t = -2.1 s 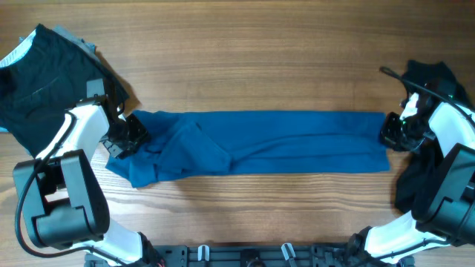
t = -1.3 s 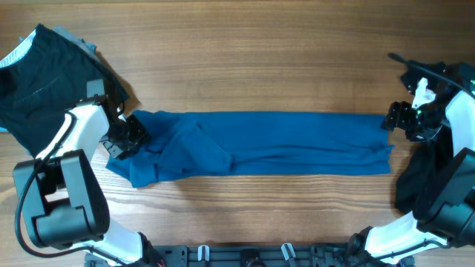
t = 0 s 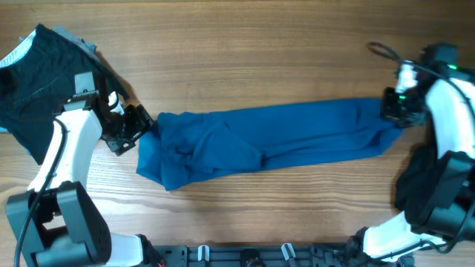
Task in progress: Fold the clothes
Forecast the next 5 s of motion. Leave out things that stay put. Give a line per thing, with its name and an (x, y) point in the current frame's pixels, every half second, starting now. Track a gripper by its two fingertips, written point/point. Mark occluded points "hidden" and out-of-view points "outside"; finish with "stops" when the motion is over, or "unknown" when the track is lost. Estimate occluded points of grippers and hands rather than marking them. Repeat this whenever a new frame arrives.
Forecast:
blue shirt: (260, 141) (237, 144) (235, 145) (235, 145) (235, 145) (237, 145) (238, 146) (243, 144) (247, 142) (249, 140) (250, 138)
robot's left gripper: (136, 143)/(157, 126) (136, 144)/(157, 127) (136, 144)/(157, 127) (136, 144)/(157, 127) (135, 145)/(158, 127) (149, 159)/(173, 147) (162, 155)/(164, 154) (195, 100)/(198, 99) (269, 128)/(276, 129) (183, 76)/(206, 70) (158, 90)/(182, 77)
robot's right gripper: (384, 116)/(387, 117) (303, 121)/(306, 121) (280, 133)/(292, 131) (295, 128)/(301, 127) (273, 112)/(289, 111) (289, 108)/(312, 106) (300, 108)/(323, 108) (337, 102)/(360, 106) (335, 103)/(358, 107) (279, 109)/(296, 105) (276, 134)/(297, 132)

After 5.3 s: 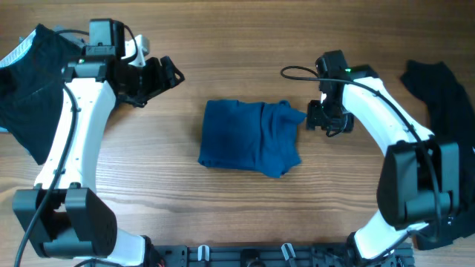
blue shirt: (251, 137) (251, 139) (251, 140) (252, 137) (253, 132) (254, 128) (254, 128) (254, 128) (254, 128) (270, 119) (274, 117)
robot's left gripper: (158, 91)/(183, 78) (206, 122)/(233, 118) (189, 133)/(218, 129) (185, 137)/(217, 133) (185, 150)/(217, 145) (184, 83)/(218, 75) (184, 101)/(218, 93) (184, 103)/(217, 95) (184, 103)/(217, 95) (195, 98)/(227, 89) (231, 93)/(258, 85)
robot's right gripper: (313, 128)/(335, 129) (295, 118)/(297, 118) (315, 116)/(326, 119) (267, 162)/(275, 160) (299, 114)/(311, 113) (266, 135)/(272, 133) (263, 170)/(270, 170) (280, 141)/(288, 142) (243, 173)/(251, 171) (294, 143)/(304, 146) (319, 127)/(335, 128)

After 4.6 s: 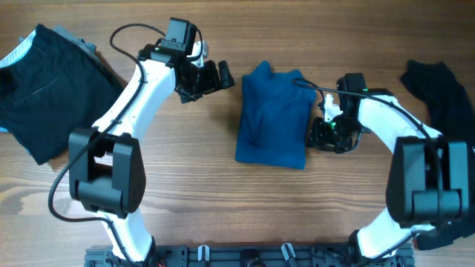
blue shirt: (274, 117) (274, 117) (264, 108) (125, 61) (64, 56) (59, 42) (53, 55) (53, 63) (53, 67) stops
robot's left gripper: (204, 93)/(235, 84) (238, 97)/(262, 90) (263, 105)/(264, 105) (107, 26)/(109, 25) (28, 43)/(30, 41) (28, 12)/(29, 11) (19, 43)/(20, 42) (4, 64)/(26, 40) outside (70, 60)/(89, 38) (94, 42)/(121, 22)
robot's right gripper: (307, 146)/(318, 149) (319, 129)/(335, 130) (319, 130)/(335, 131) (320, 130)/(336, 131) (319, 130)/(336, 131) (319, 131)/(336, 133) (321, 131)/(338, 133) (321, 133)/(338, 134) (322, 131)/(339, 133) (322, 134)/(339, 136) (309, 113)/(342, 115)

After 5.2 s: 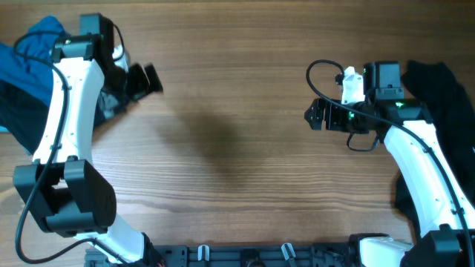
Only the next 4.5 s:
robot's left gripper: (128, 105)/(162, 88) (115, 145)/(153, 129) (99, 168)/(140, 155) (100, 172)/(141, 158) (100, 172)/(141, 159) (100, 172)/(141, 159) (100, 172)/(141, 159) (121, 147)/(157, 143) (118, 145)/(155, 139) (118, 145)/(155, 139)
robot's right gripper: (306, 115)/(338, 118) (314, 140)/(348, 143) (337, 149)/(376, 148) (341, 148)/(381, 148) (336, 136)/(376, 130) (329, 140)/(368, 134) stops

